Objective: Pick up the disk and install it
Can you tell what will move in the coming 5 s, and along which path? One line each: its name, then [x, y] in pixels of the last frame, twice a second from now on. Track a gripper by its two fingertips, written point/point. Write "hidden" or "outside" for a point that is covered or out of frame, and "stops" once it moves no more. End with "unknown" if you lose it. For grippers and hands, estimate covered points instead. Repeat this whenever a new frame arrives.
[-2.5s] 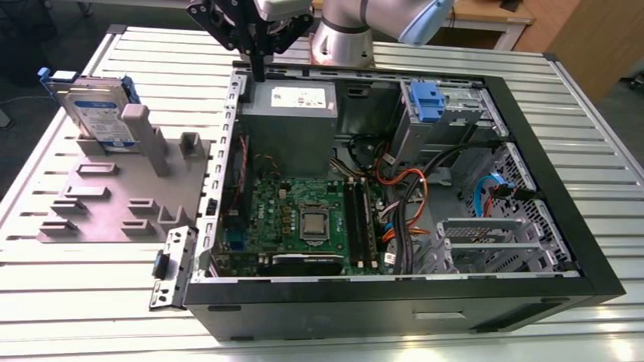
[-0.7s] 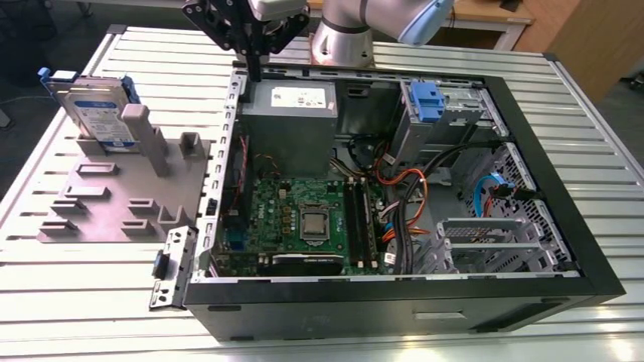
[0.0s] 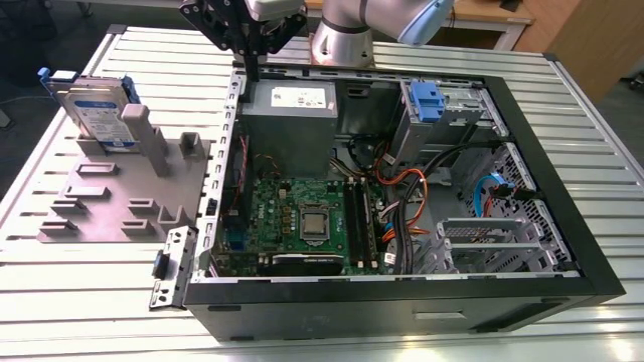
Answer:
gripper: [260, 80]/[259, 80] [259, 80]/[258, 80] [258, 80]/[257, 80] [257, 80]/[256, 80] [255, 80]/[255, 80] [254, 80]/[253, 79] [253, 80]/[253, 80] [252, 80]/[252, 80] [250, 80]/[249, 79] stops

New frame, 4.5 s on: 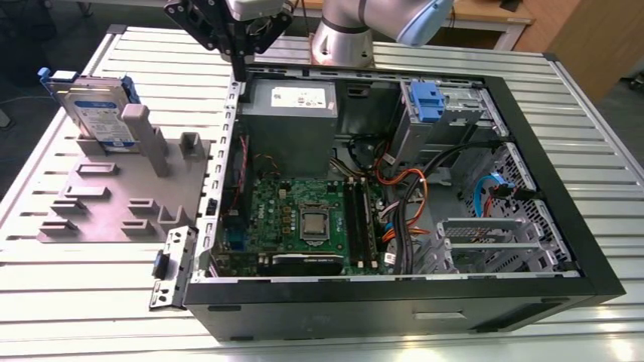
gripper: [248, 79]/[247, 79] [246, 79]/[246, 79] [245, 79]/[245, 79] [241, 79]/[241, 79] [229, 79]/[228, 79] [227, 80]/[226, 80] [227, 80]/[226, 80] [227, 79]/[226, 79] [223, 76]/[223, 76] [213, 75]/[212, 75] [201, 75]/[201, 75]

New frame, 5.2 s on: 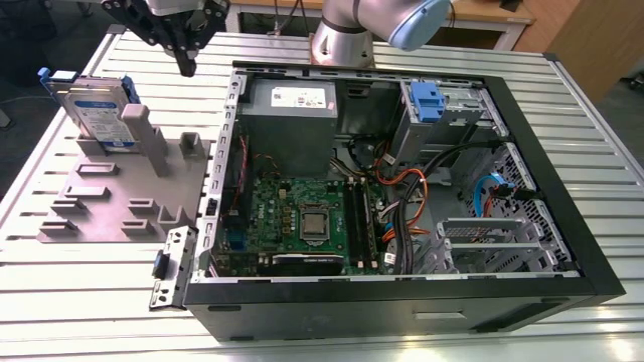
gripper: [196, 75]/[196, 75] [189, 75]/[189, 75] [189, 75]/[189, 75] [189, 75]/[189, 75] [188, 75]/[187, 75] [181, 75]/[181, 75] [171, 75]/[171, 75] [160, 74]/[159, 74] [150, 74]/[150, 74] stops

